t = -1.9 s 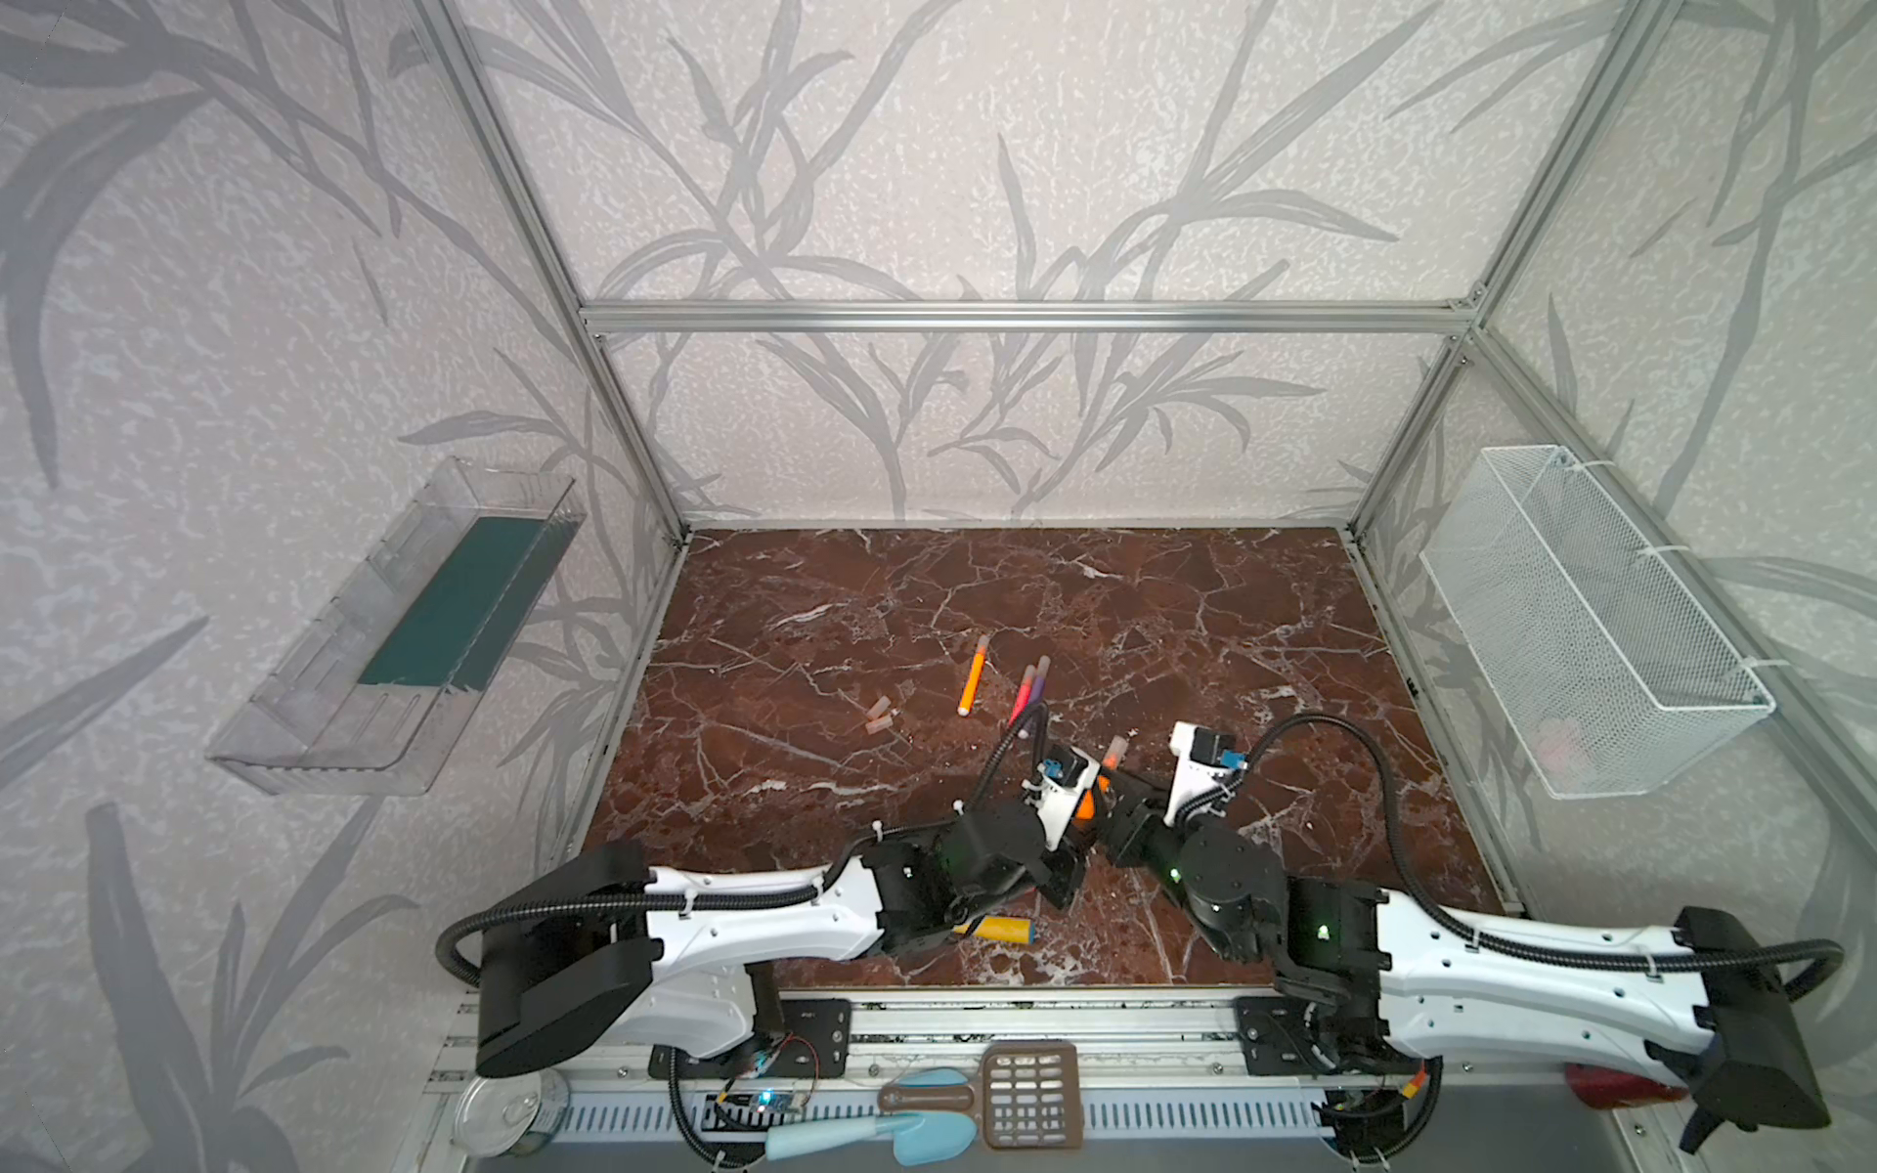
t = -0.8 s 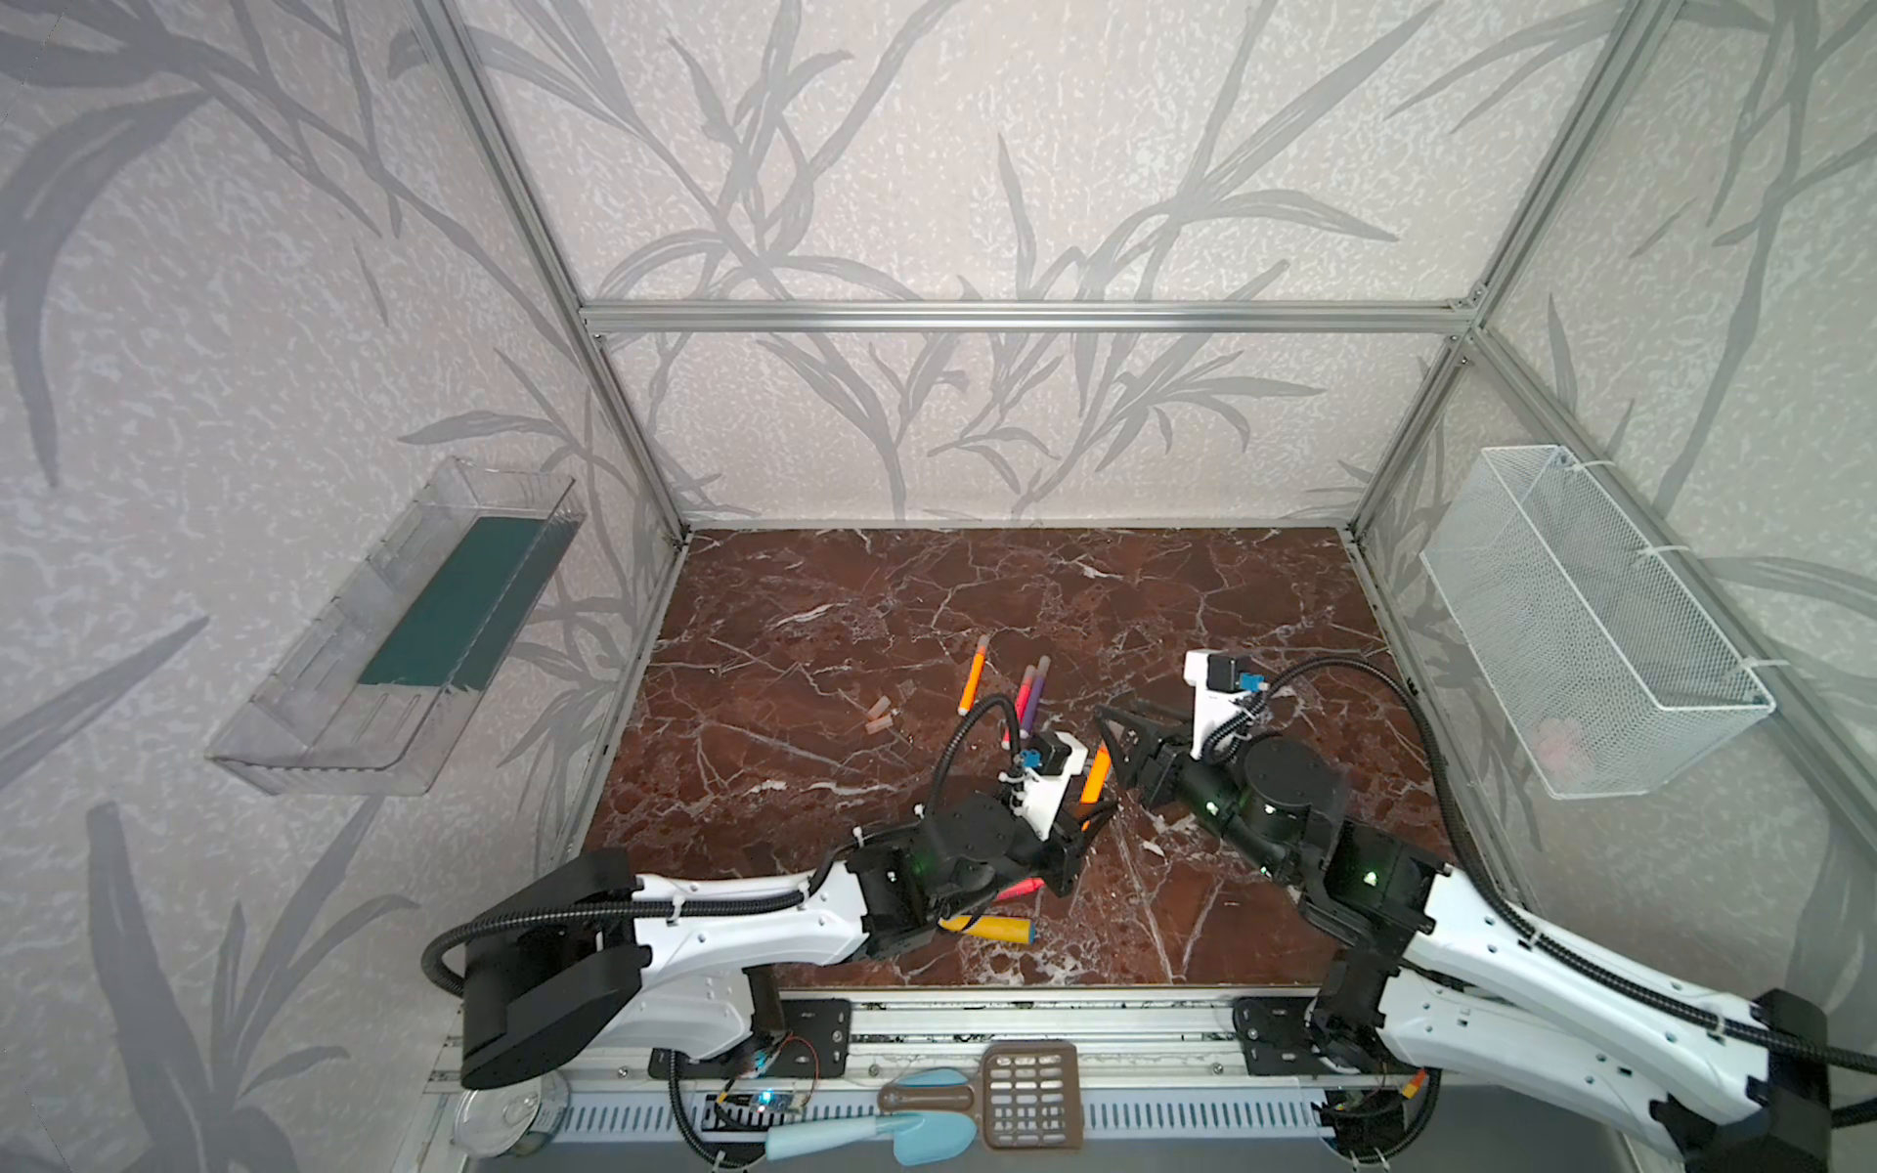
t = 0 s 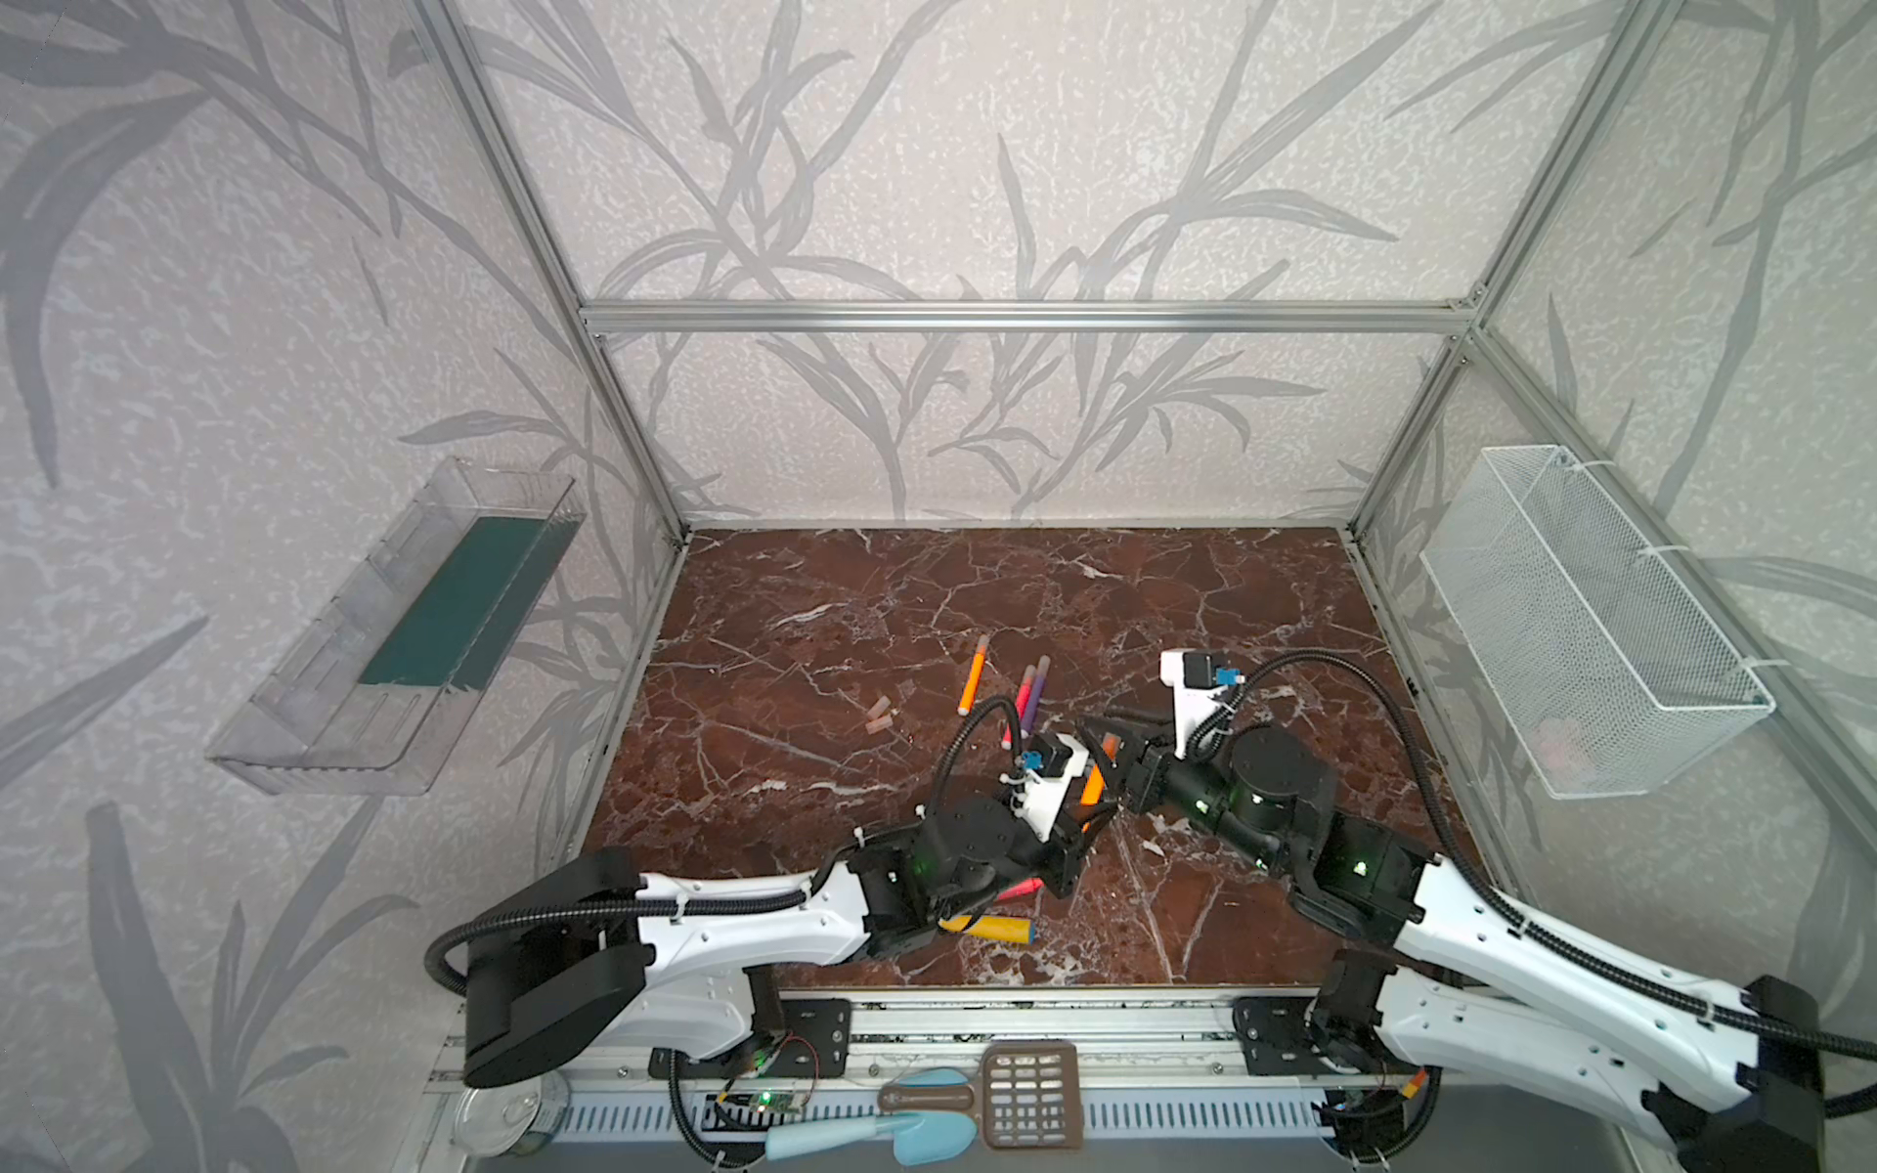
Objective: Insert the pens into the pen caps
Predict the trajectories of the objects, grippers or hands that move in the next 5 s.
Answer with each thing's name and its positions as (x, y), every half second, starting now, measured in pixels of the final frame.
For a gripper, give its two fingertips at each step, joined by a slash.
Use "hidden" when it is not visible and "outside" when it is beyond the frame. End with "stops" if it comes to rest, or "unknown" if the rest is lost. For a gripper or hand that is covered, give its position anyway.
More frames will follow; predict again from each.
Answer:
orange pen with translucent cap: (1097, 774) (1077, 772) (1058, 770) (1038, 768) (1041, 771) (1018, 716) (930, 683) (937, 682) (944, 680) (957, 682) (959, 692)
robot's left gripper: (1109, 799)/(1116, 806) (1105, 796)/(1113, 803) (1062, 764)/(1070, 771) (1039, 776)/(1045, 784) (1037, 782)/(1043, 790) (1022, 752)/(1029, 759) (938, 715)/(946, 716) (943, 718)/(951, 717) (949, 714)/(956, 713) (949, 705)/(970, 702) (919, 687)/(956, 687)
robot's right gripper: (1080, 718)/(1103, 710) (1087, 716)/(1094, 714) (1064, 708)/(1069, 706) (1042, 724)/(1048, 723) (1046, 731)/(1052, 729) (1043, 749)/(1057, 744) (1184, 733)/(1235, 733) (1237, 717)/(1309, 735) stops

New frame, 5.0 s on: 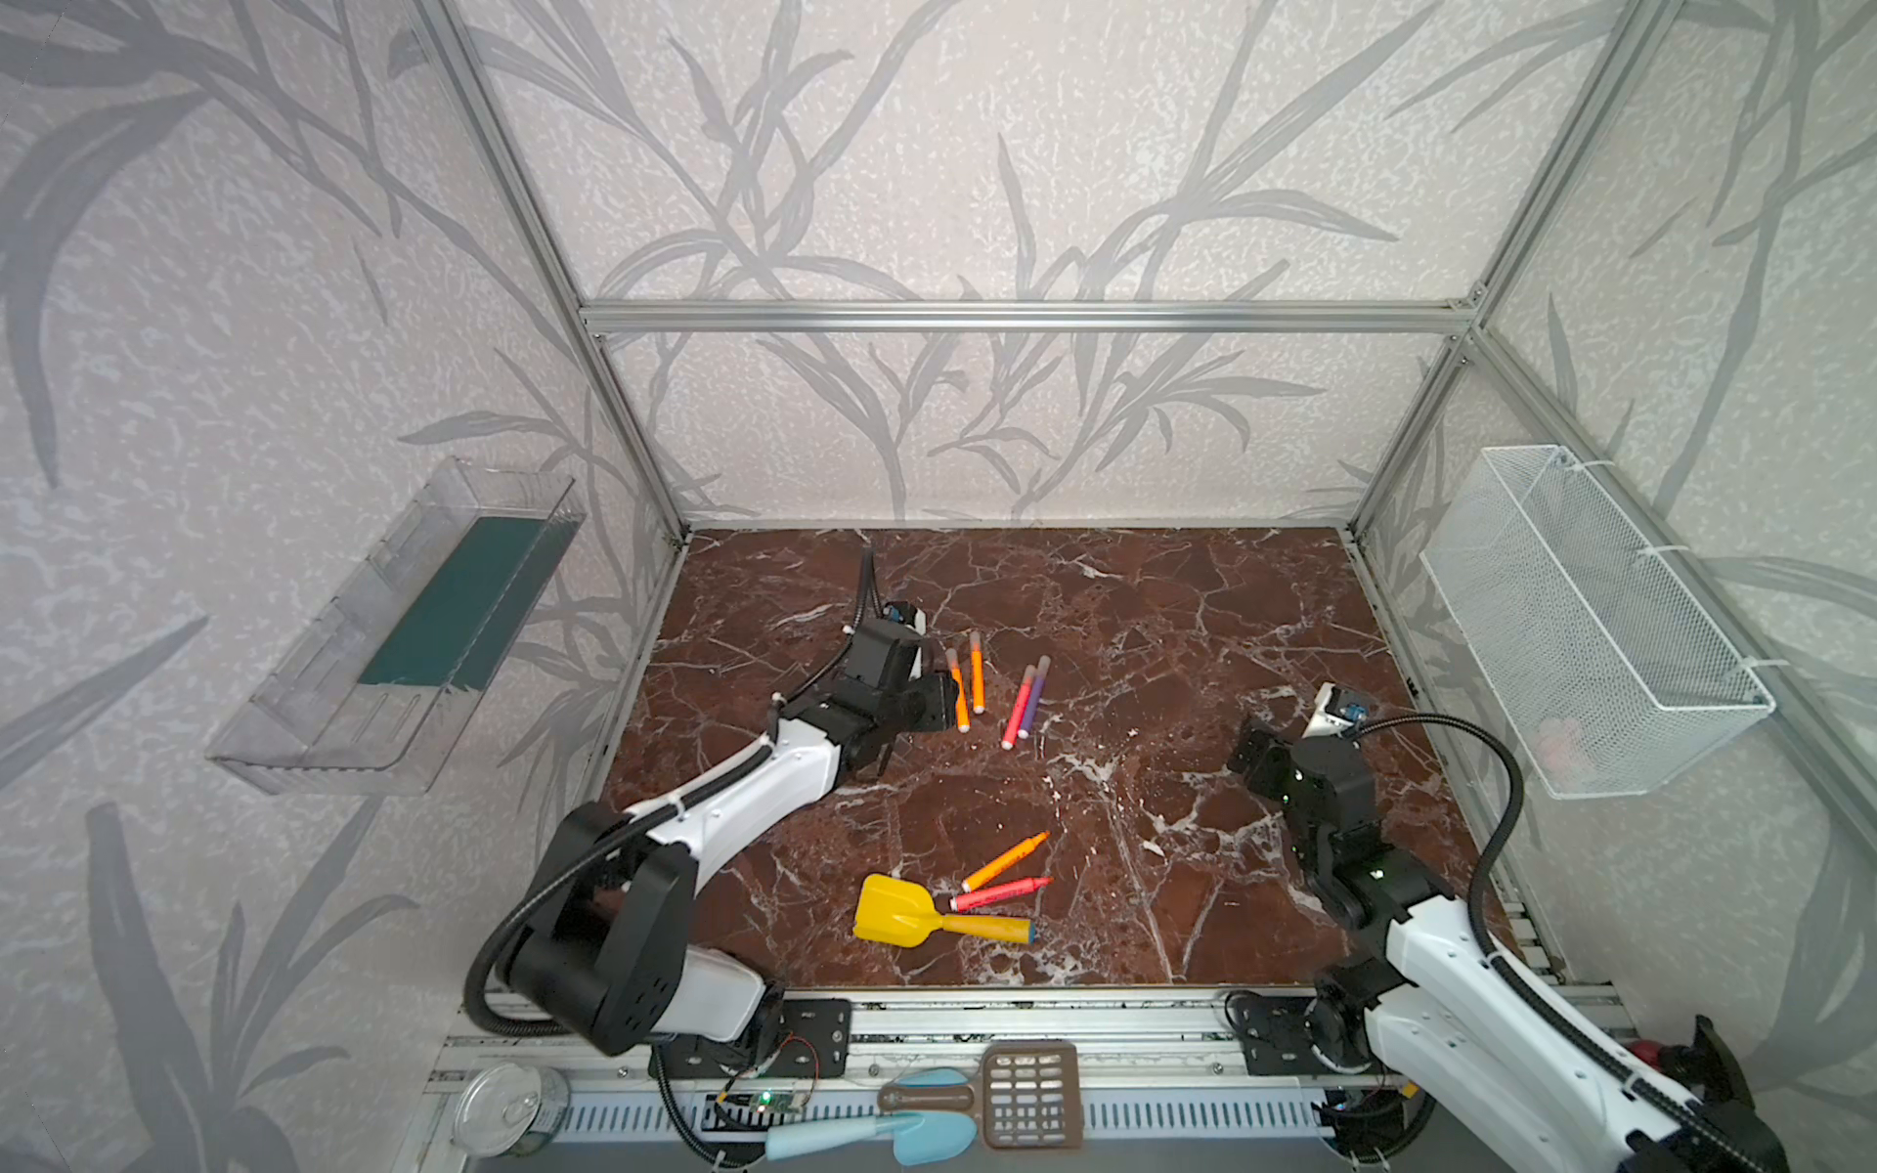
orange pen: (1003, 862) (1003, 862) (1003, 862) (1006, 824) (1012, 760) (1044, 754) (1062, 778) (1070, 780) stops
robot's left gripper: (919, 687)/(956, 686) (990, 793)/(1024, 816) (994, 828)/(1026, 853) (995, 828)/(1009, 838) (981, 769)/(989, 772) (1041, 758)/(1048, 763) (1077, 776)/(1083, 781) (1083, 784)/(1089, 789) (1079, 784)/(1085, 789) (1069, 783)/(1089, 801) (1062, 795)/(1082, 813)
robot's right gripper: (1249, 716)/(1316, 740) (1249, 718)/(1316, 742) (1248, 719)/(1314, 743) (1249, 720)/(1315, 744) (1236, 726)/(1296, 747) (1107, 753)/(1146, 754) (1070, 765)/(1098, 761) stops

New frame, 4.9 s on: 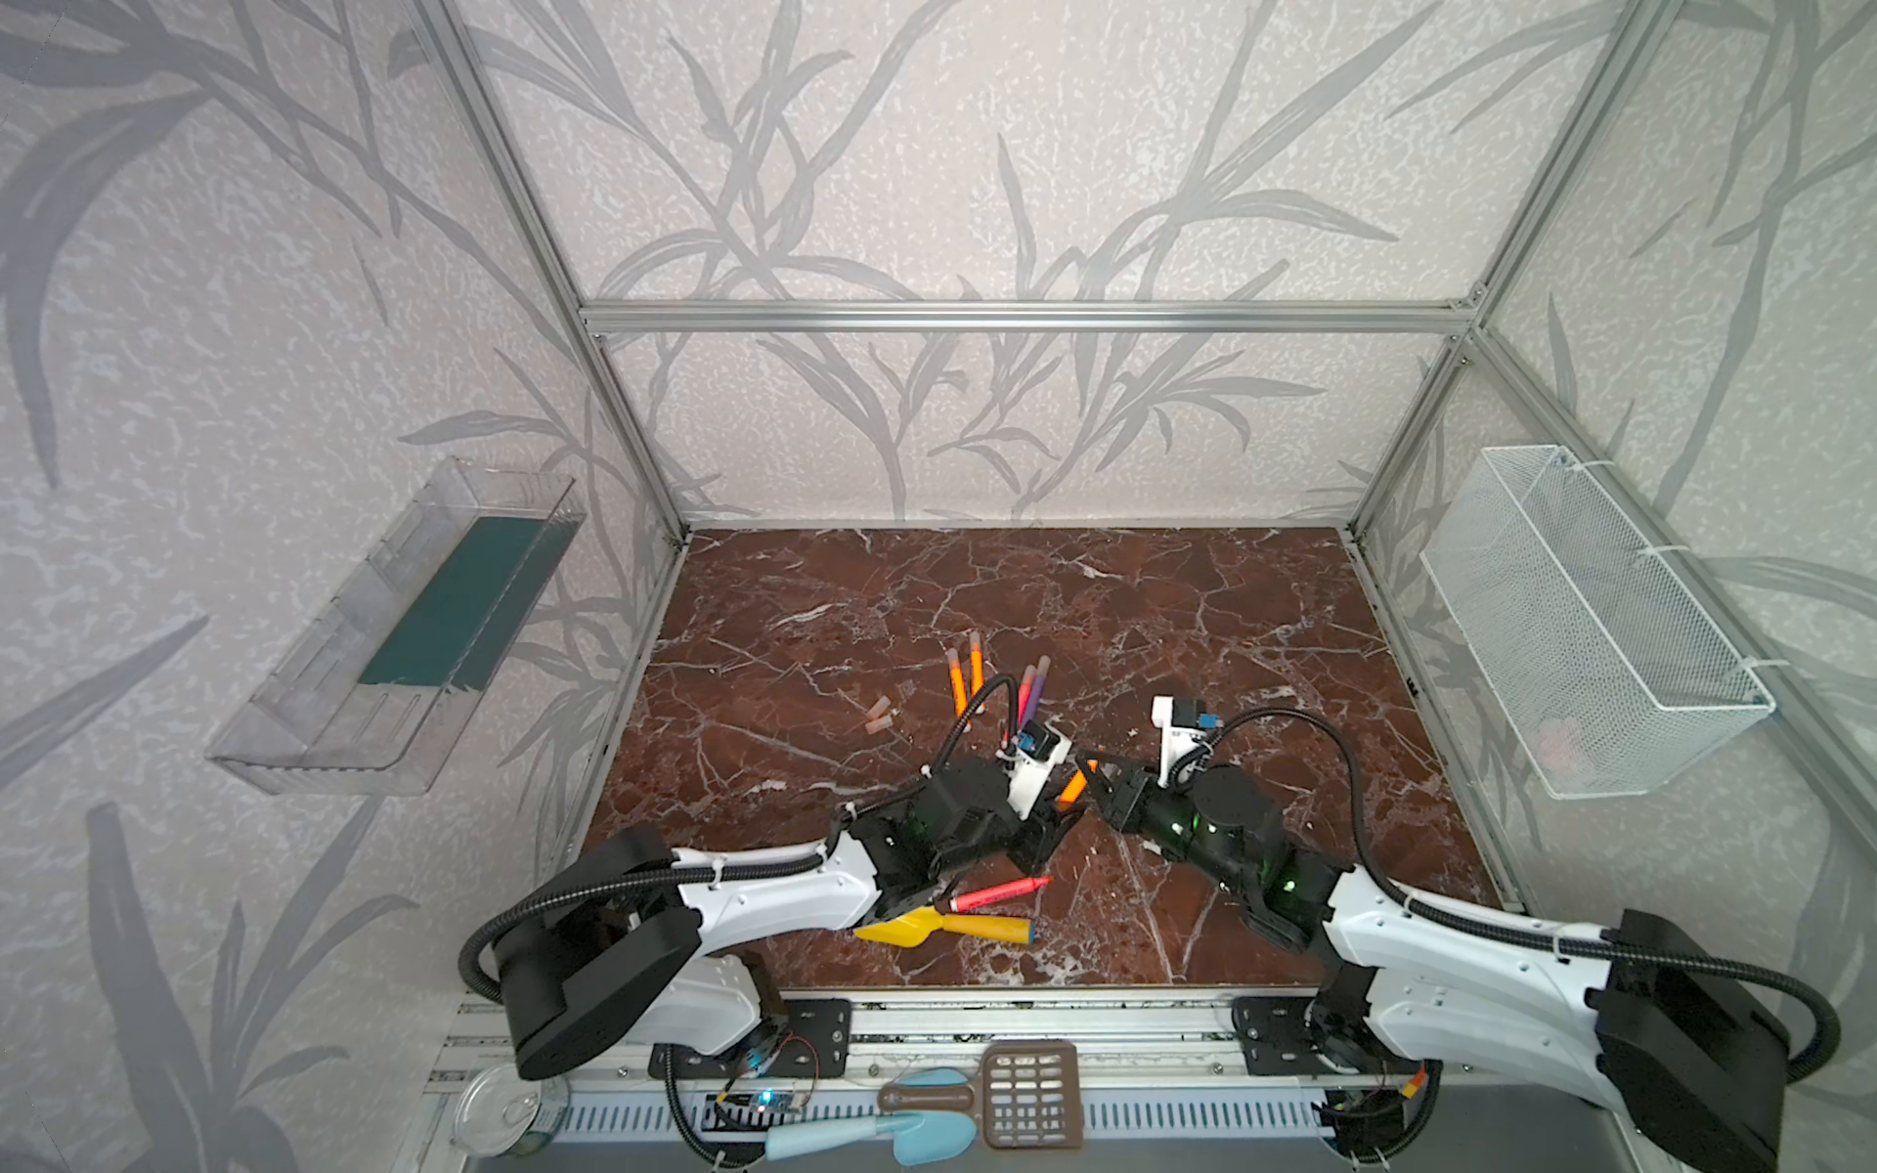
orange pen: (1067, 795) (1062, 792) (842, 710) (769, 727) stops
robot's left gripper: (1065, 791)/(1085, 809) (1066, 799)/(1071, 804) (856, 729)/(864, 728) (789, 752)/(797, 748) (802, 751)/(809, 748) stops
robot's right gripper: (1079, 755)/(1084, 756) (1071, 750)/(1084, 752) (1045, 730)/(1076, 731) (906, 712)/(948, 704) (857, 741)/(899, 729) (846, 723)/(888, 711) (857, 721)/(897, 711) (892, 730)/(929, 722) (894, 732)/(933, 725) (894, 717)/(929, 714) (901, 716)/(922, 715)

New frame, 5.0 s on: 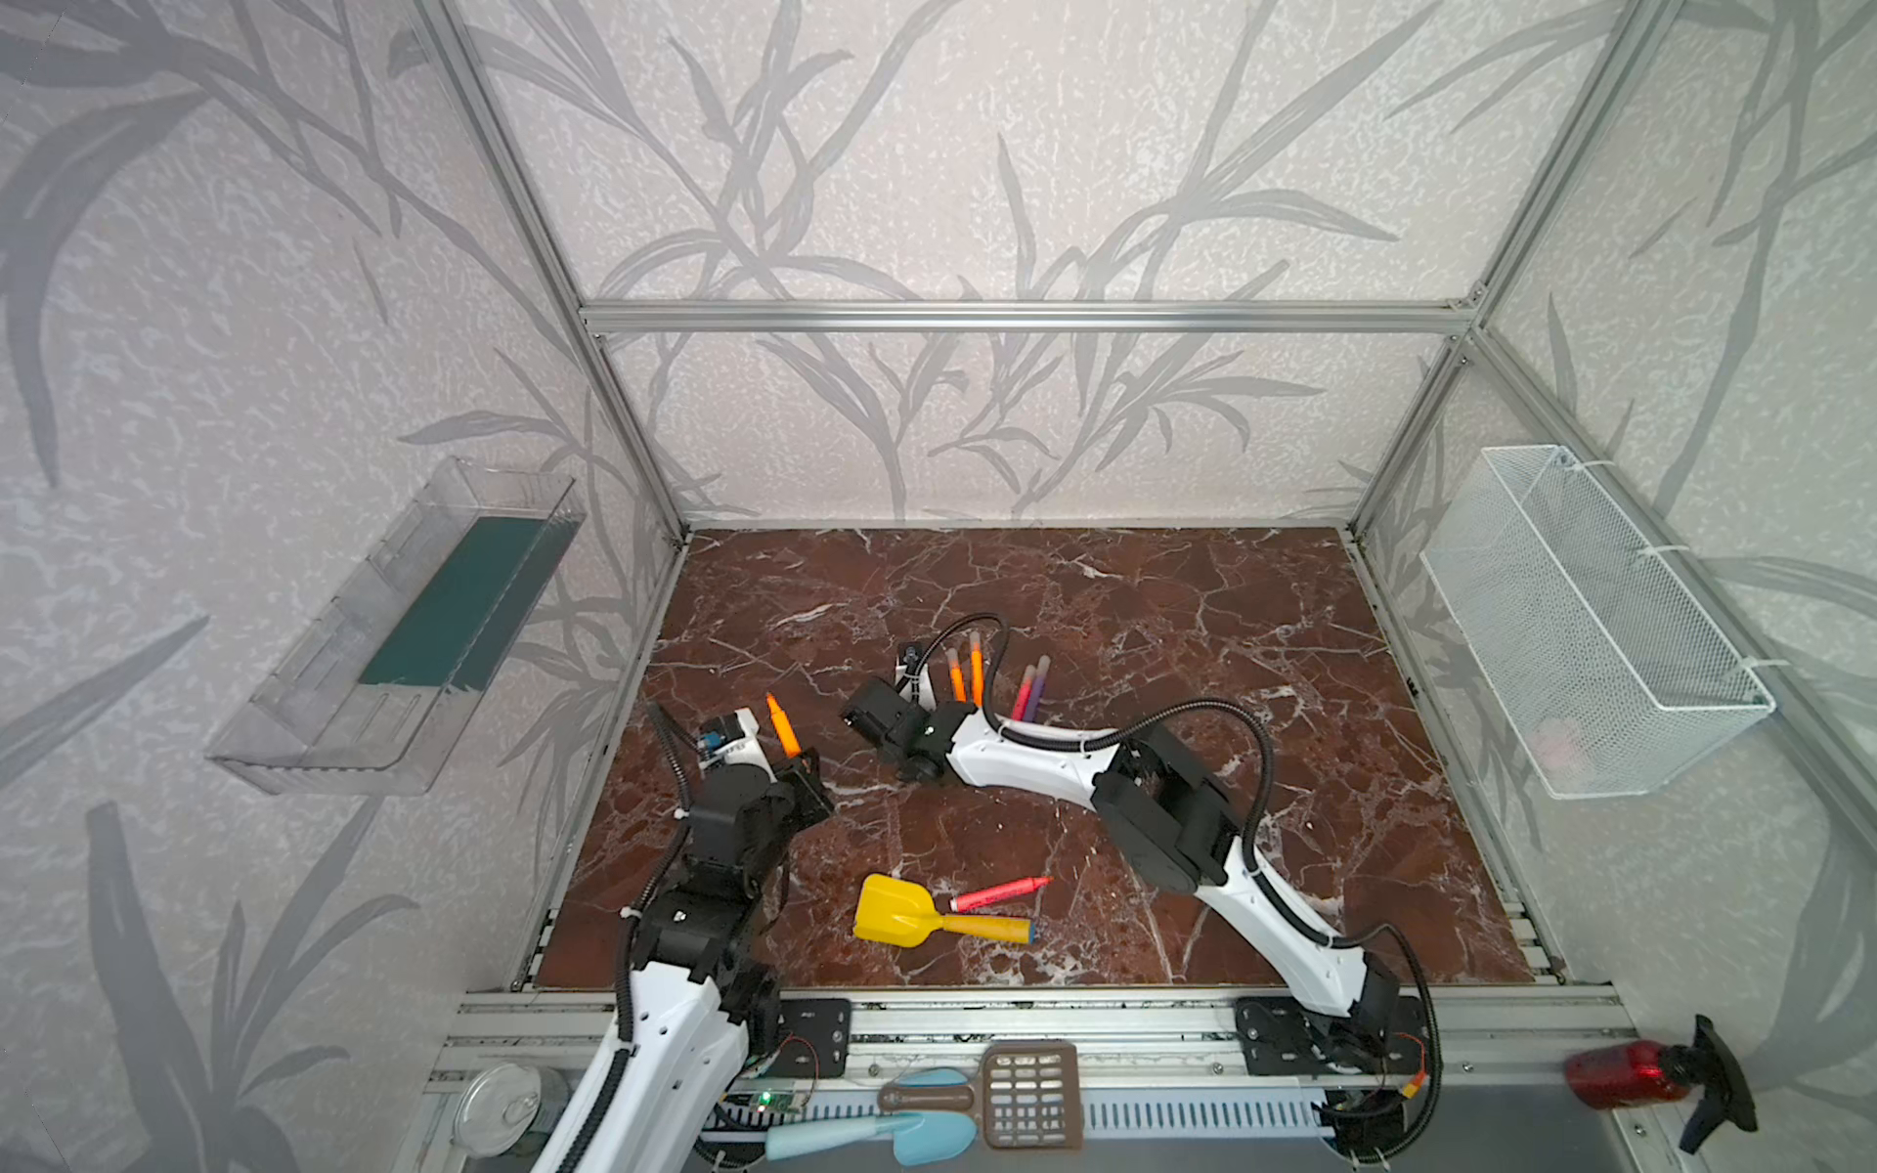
orange pen: (783, 730) (783, 730) (789, 730) (850, 730) (1009, 795) (1097, 804) (1105, 795) (1112, 792) stops
translucent pinkish pen cap: hidden hidden hidden hidden hidden (1167, 718) (1146, 733) (1138, 739) (1135, 739) (1132, 724) (1126, 724)
robot's left gripper: (807, 756)/(814, 752) (807, 756)/(814, 753) (811, 757)/(818, 753) (874, 748)/(880, 748) (1017, 820)/(1023, 825) (1095, 831)/(1102, 837) (1105, 817)/(1112, 823) (1114, 819)/(1121, 825) (1116, 810)/(1123, 816) stops
robot's right gripper: (901, 716)/(922, 715) (912, 704)/(930, 703) (917, 703)/(925, 703) (996, 701)/(1004, 701) (1167, 695)/(1173, 698) (1163, 701)/(1168, 704) (1139, 719)/(1142, 720) (1140, 715)/(1144, 717) (1133, 718)/(1137, 719) (1132, 701)/(1136, 702) (1124, 700)/(1128, 701)

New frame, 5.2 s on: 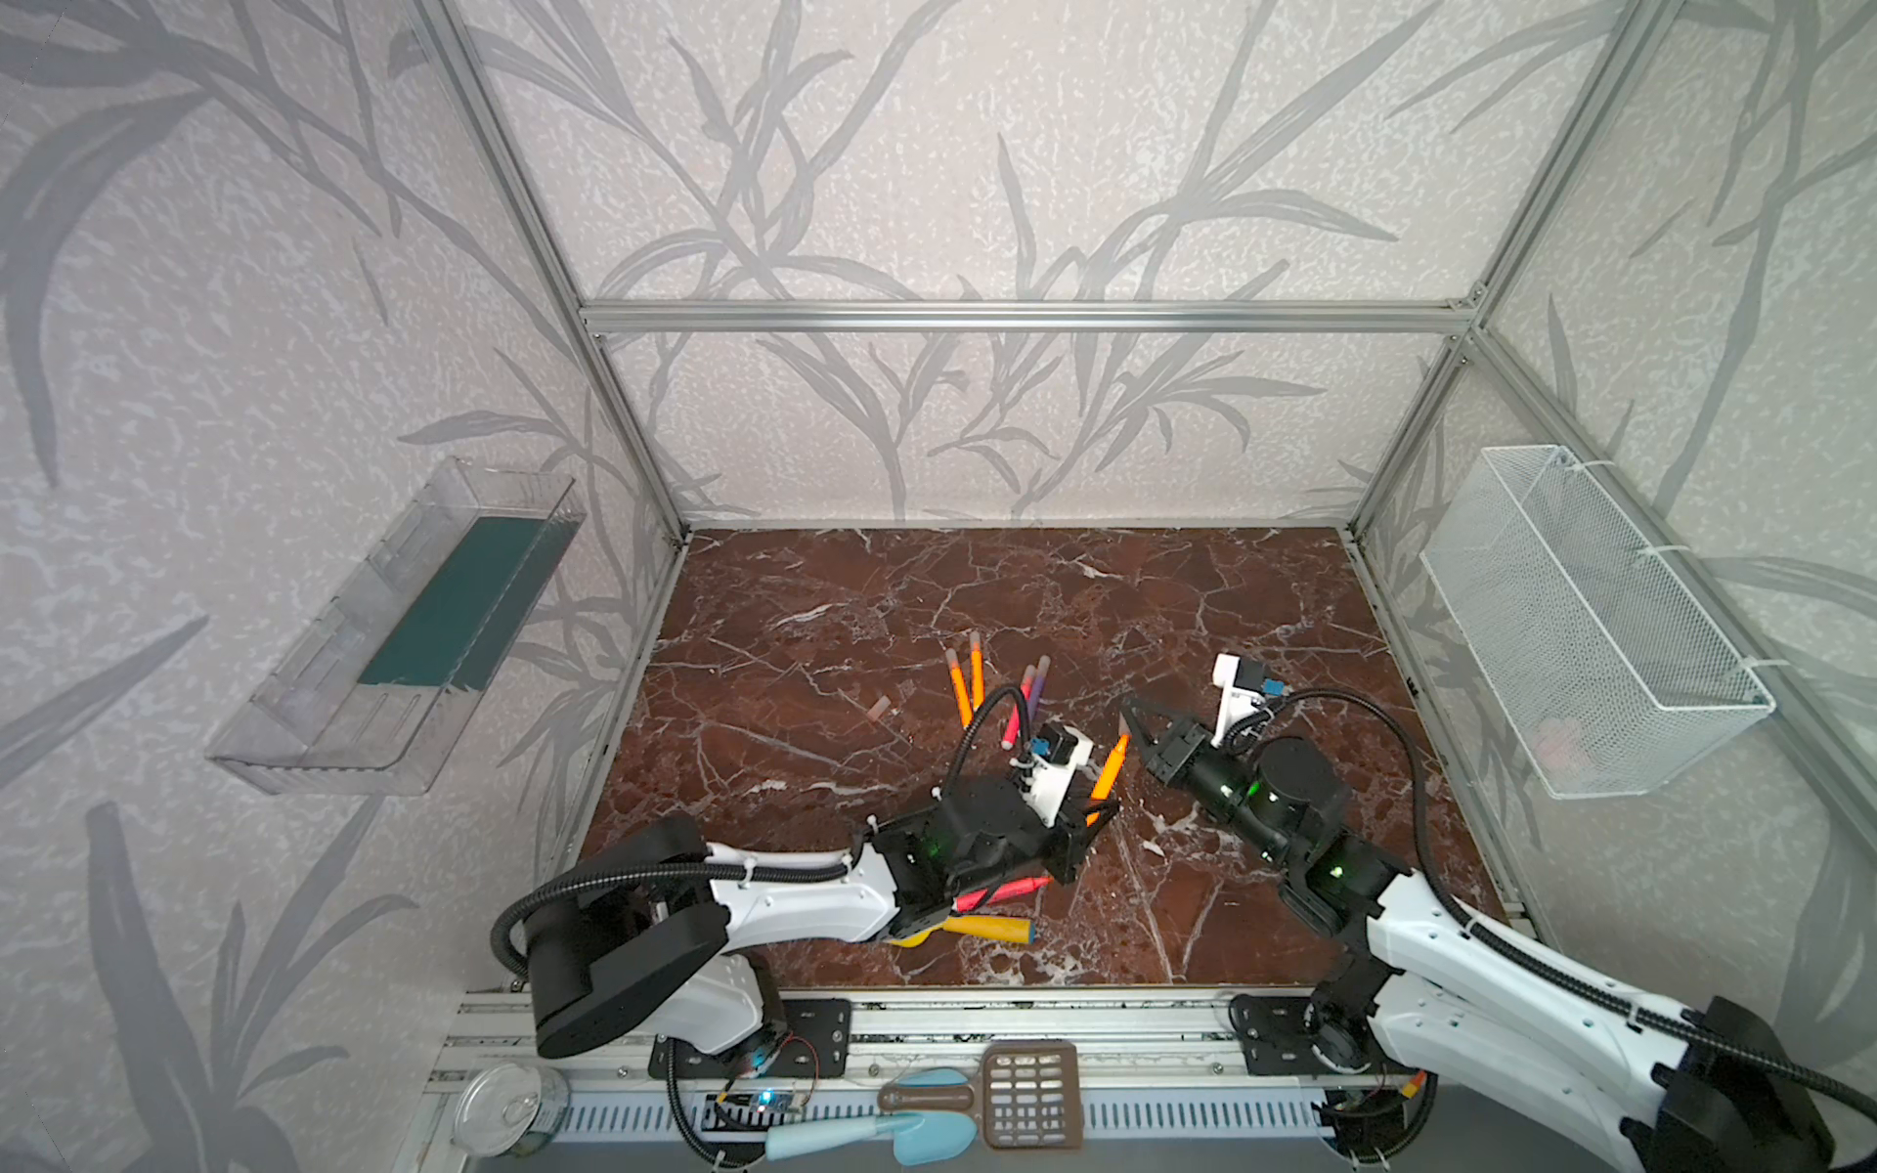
orange pen: (1106, 777) (1094, 769) (1085, 762) (1084, 758) (1090, 774) (1087, 784) (1076, 780) (1064, 791) (1051, 802) (1038, 812) (1015, 806)
translucent pinkish pen cap: (1123, 724) (1112, 724) (1102, 721) (1103, 713) (1113, 733) (1112, 746) (1103, 742) (1092, 752) (1081, 761) (1070, 771) (1044, 774)
robot's left gripper: (1109, 795)/(1116, 800) (1103, 787)/(1108, 792) (1095, 783)/(1101, 788) (1098, 773)/(1103, 778) (1096, 799)/(1101, 805) (1089, 805)/(1095, 812) (1081, 802)/(1087, 809) (1066, 787)/(1071, 794) (1047, 803)/(1053, 811) (1043, 817)/(1047, 824) (1012, 813)/(1017, 820)
robot's right gripper: (1121, 702)/(1125, 704) (1117, 707)/(1121, 708) (1100, 702)/(1104, 702) (1096, 726)/(1112, 723) (1113, 726)/(1139, 721) (1094, 714)/(1108, 712) (1083, 718)/(1087, 718) (1074, 712)/(1078, 710) (1061, 747)/(1066, 747) (1060, 754)/(1065, 751) (1032, 762)/(1037, 762)

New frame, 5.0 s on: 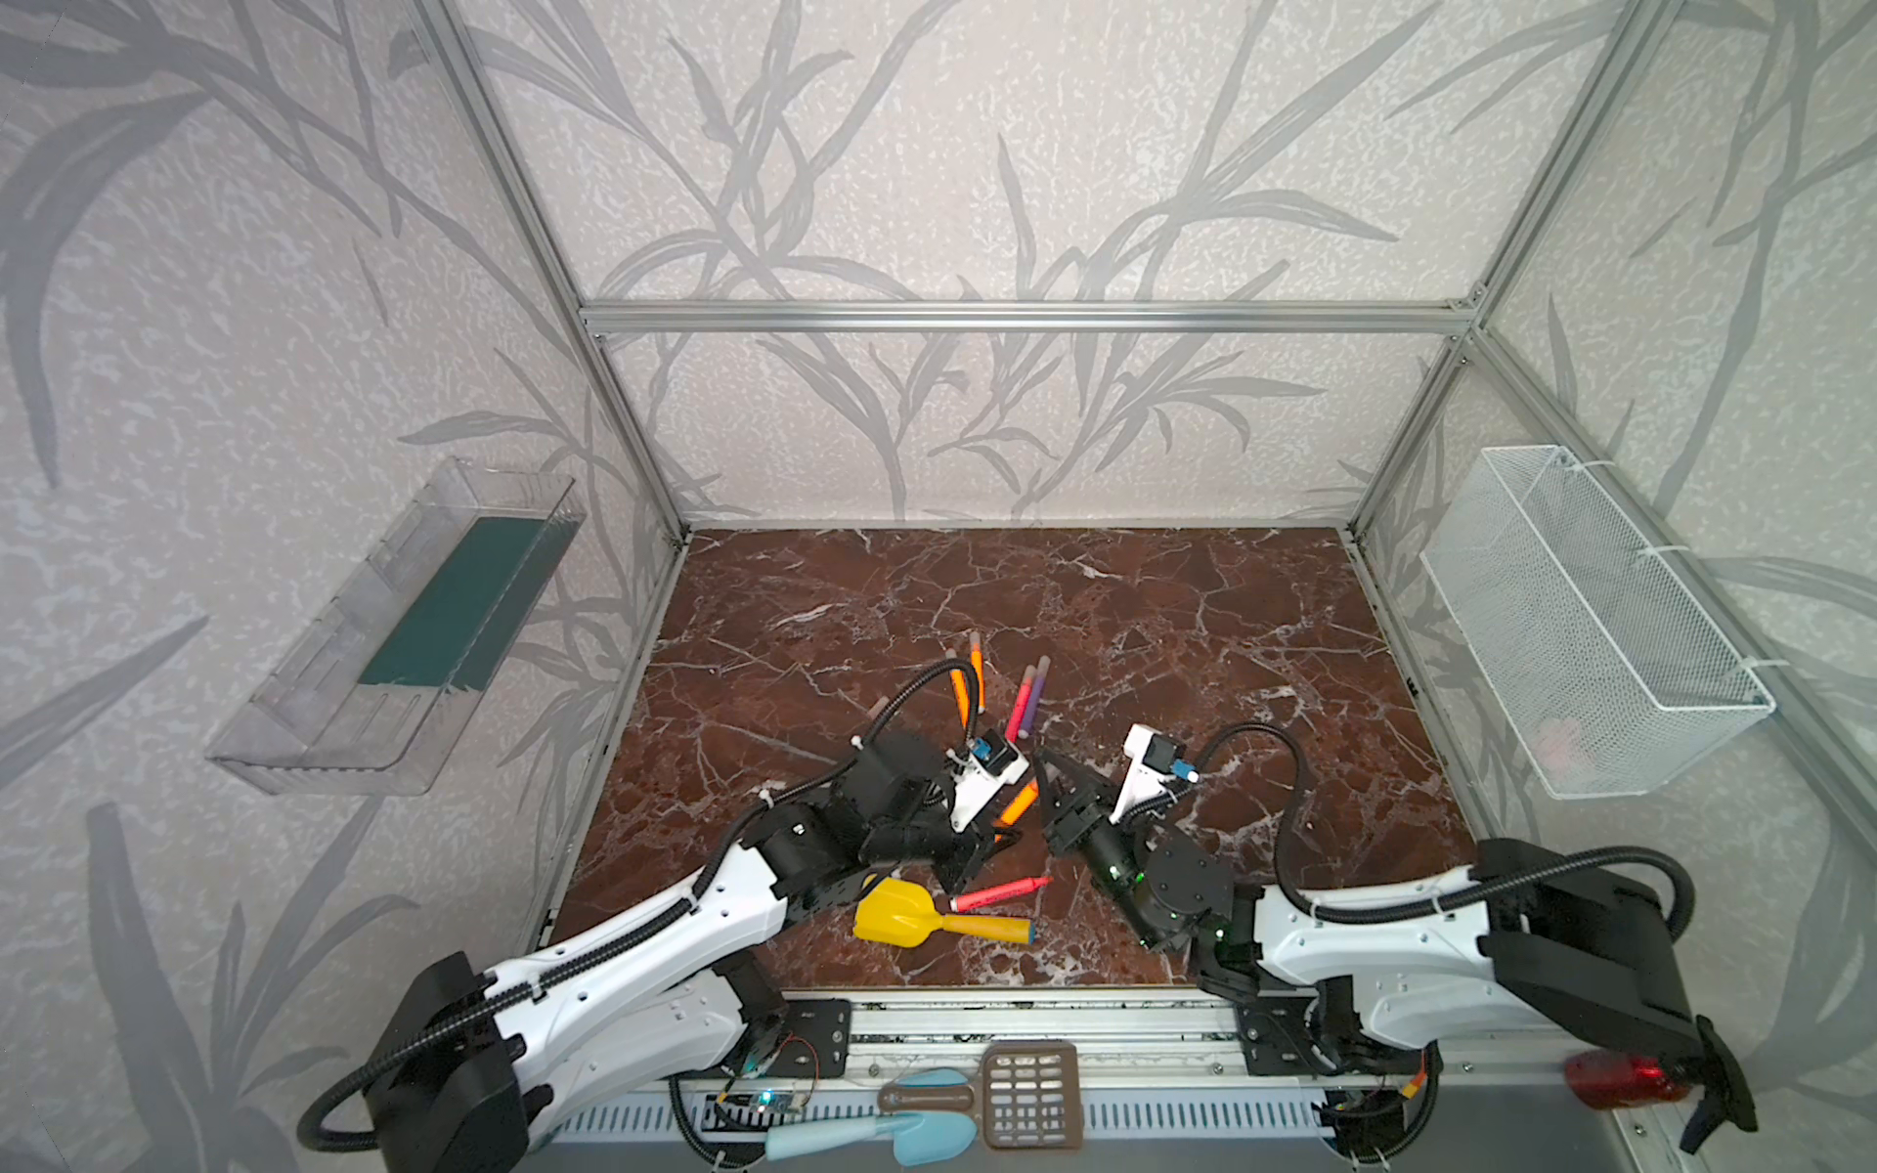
orange pen: (1015, 806) (977, 720) (939, 702) (935, 704) hidden hidden (935, 727) stops
translucent pinkish pen cap: (1044, 774) (993, 679) (939, 673) (935, 674) hidden hidden (933, 692) stops
robot's left gripper: (1012, 813)/(1017, 820) (959, 699)/(967, 703) (938, 735)/(947, 736) (935, 738)/(943, 738) (933, 732)/(941, 731) (915, 721)/(957, 721) (986, 780)/(1023, 808) (1008, 816)/(1041, 853) (1006, 841)/(1039, 883) (1006, 848)/(1033, 880) (1004, 832)/(1013, 840)
robot's right gripper: (1032, 762)/(1037, 762) (1078, 758)/(1119, 753) (1200, 709)/(1271, 719) (1222, 715)/(1292, 736) stops

